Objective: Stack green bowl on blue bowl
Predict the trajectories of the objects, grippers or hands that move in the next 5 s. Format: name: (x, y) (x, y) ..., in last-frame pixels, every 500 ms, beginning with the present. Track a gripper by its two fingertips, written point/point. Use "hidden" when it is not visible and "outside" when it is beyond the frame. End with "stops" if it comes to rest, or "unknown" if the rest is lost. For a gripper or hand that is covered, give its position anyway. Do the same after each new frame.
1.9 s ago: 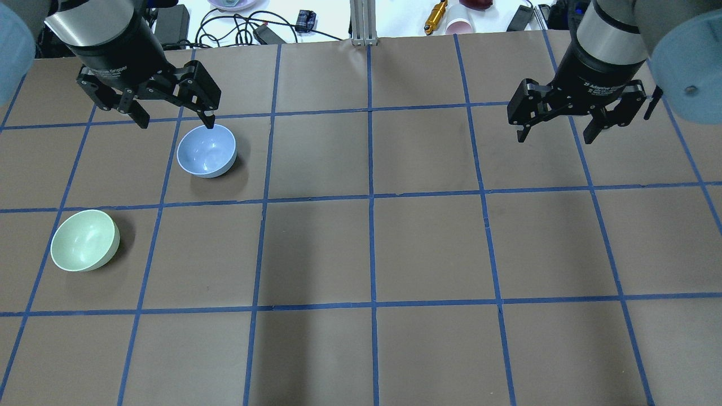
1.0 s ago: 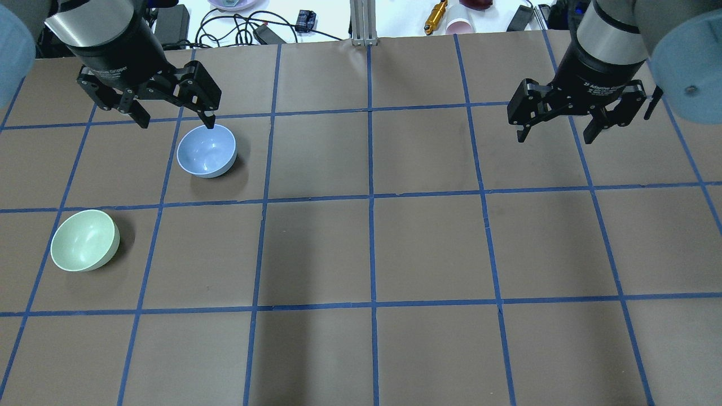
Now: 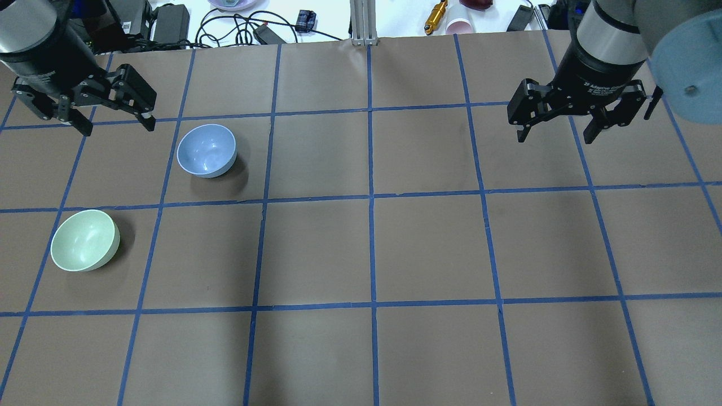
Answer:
robot's left gripper: (92, 132)/(150, 127) (35, 166)/(88, 159) (8, 198)/(54, 195) (13, 223)/(53, 221) (28, 234)/(63, 232) (46, 243)/(79, 242) (55, 248)/(87, 248) (58, 250)/(89, 249) (70, 251)/(85, 251) (75, 251)/(81, 251) (72, 249)/(78, 249)

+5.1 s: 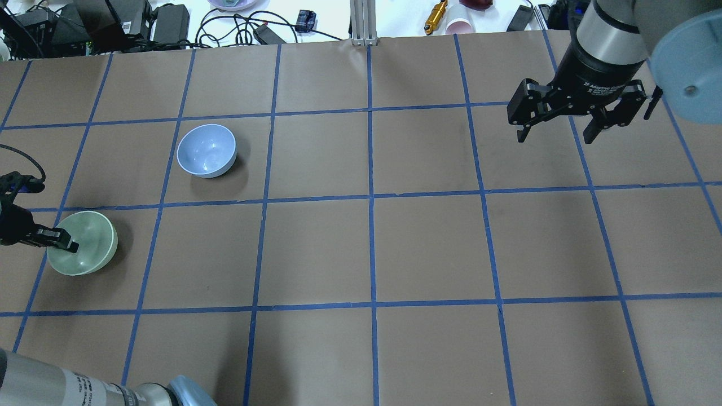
green bowl: (81, 242) (79, 240) (71, 229) (72, 189) (120, 146) (169, 125) (191, 125) (200, 128) (201, 134) (203, 139) (204, 145)
robot's left gripper: (71, 248)/(77, 249) (63, 243)/(66, 243) (50, 229)/(53, 229) (52, 193)/(54, 192) (96, 154)/(98, 153) (151, 141)/(153, 140) (176, 140)/(179, 139) (182, 141)/(184, 140) (182, 145)/(185, 144) stops

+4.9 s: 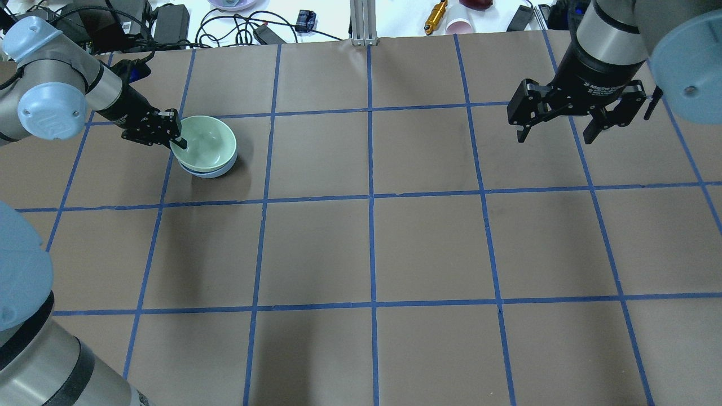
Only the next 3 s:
robot's left gripper: (179, 148)/(184, 146) (162, 146)/(188, 137) (142, 138)/(179, 127) (146, 118)/(192, 113) (159, 120)/(215, 120) (156, 122)/(216, 121) (152, 118)/(212, 117)

